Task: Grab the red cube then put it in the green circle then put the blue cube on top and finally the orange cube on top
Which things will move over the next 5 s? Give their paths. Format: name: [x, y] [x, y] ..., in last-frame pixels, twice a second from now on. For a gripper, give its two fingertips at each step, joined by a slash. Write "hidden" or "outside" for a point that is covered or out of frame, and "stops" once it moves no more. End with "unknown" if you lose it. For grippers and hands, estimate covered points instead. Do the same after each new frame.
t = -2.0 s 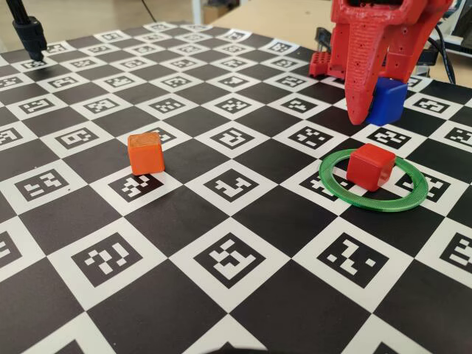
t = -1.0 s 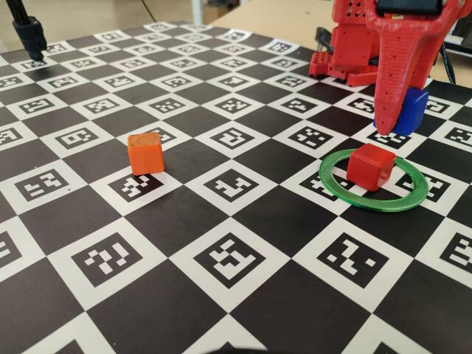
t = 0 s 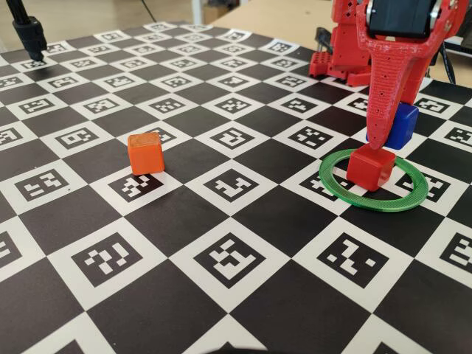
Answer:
blue cube: [392, 125] [384, 128] [380, 128] [379, 128] [379, 130] [379, 131] [380, 133] [382, 135] stops
red robot gripper: [375, 149]/[394, 129] [367, 151]/[388, 132] [361, 151]/[385, 133] [361, 152]/[384, 133] [361, 153]/[384, 135] [360, 154]/[384, 136] [361, 156]/[385, 138] [363, 158]/[387, 139] [362, 159]/[386, 140] [358, 161]/[385, 142] [335, 160]/[376, 135]

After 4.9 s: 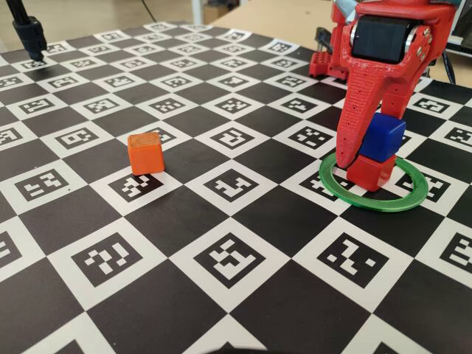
red robot gripper: [343, 167]/[383, 142] [302, 131]/[347, 111] [261, 95]/[311, 80] [217, 71]/[274, 60] [164, 96]/[236, 83] [111, 121]/[199, 106] [83, 147]/[174, 130] [82, 165]/[170, 145] [86, 172]/[173, 150] [87, 172]/[177, 153] [86, 169]/[178, 155]

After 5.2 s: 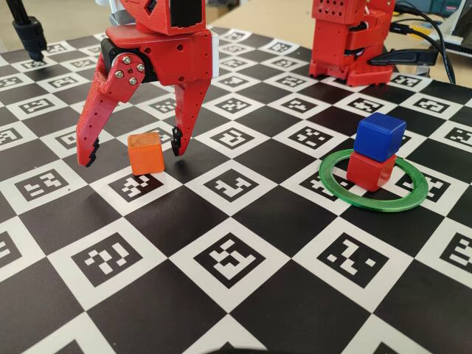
orange cube: [146, 153] [146, 153] [146, 153] [150, 153] [157, 140] [164, 118] [206, 25] [292, 9] [388, 1] [420, 32] [416, 65]
red robot gripper: [85, 167]/[178, 156] [83, 164]/[179, 159] [83, 162]/[177, 161] [110, 164]/[175, 163] [133, 153]/[179, 150] [139, 131]/[187, 129] [178, 39]/[230, 38] outside outside outside [408, 85]/[423, 67]

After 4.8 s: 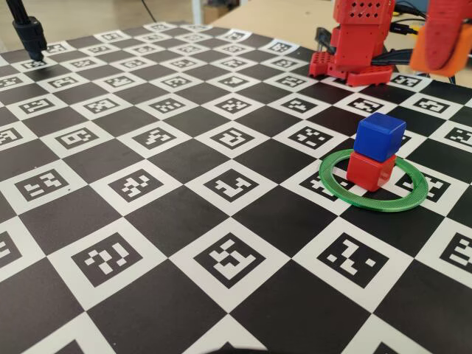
orange cube: [440, 50] [381, 87] [408, 77] [401, 82] [394, 88] [388, 93] [388, 96] [387, 100] [388, 95] [387, 99] [386, 101]
red robot gripper: [435, 70]/[445, 52] [368, 108]/[392, 90] [398, 98]/[415, 80] [390, 103]/[409, 85] [383, 109]/[403, 91] [377, 114]/[397, 96] [376, 117]/[397, 99] [375, 121]/[396, 103] [376, 116]/[397, 99] [375, 119]/[396, 102] [374, 122]/[395, 104]

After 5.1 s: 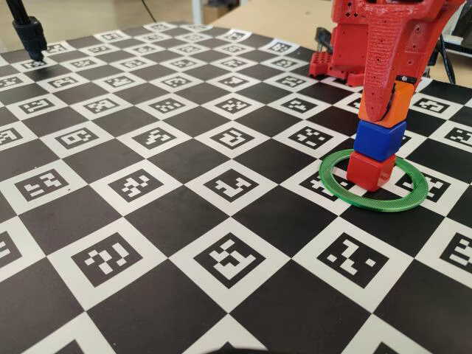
red robot gripper: [374, 122]/[395, 105] [370, 128]/[402, 107] [374, 102]/[410, 87] [385, 64]/[417, 60] outside outside outside [254, 41]/[251, 38] [262, 69]/[258, 68] [280, 90]/[274, 89] [285, 94]/[279, 93]

